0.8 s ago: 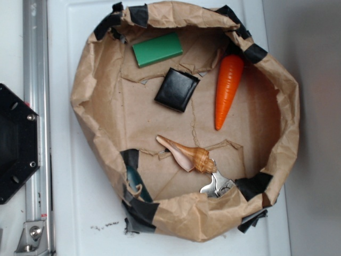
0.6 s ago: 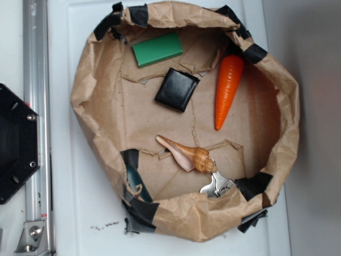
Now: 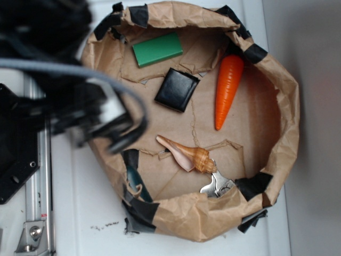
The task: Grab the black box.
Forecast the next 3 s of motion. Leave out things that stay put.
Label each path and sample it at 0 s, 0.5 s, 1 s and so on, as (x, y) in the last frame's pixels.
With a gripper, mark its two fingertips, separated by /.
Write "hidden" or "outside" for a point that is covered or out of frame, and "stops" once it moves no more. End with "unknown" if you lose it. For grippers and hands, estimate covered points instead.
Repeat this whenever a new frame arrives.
black robot gripper: (35, 109)/(101, 115) (106, 88)/(168, 107) (149, 75)/(208, 103) (147, 81)/(197, 106) (152, 82)/(194, 105) (160, 79)/(192, 98) (157, 87)/(190, 111)

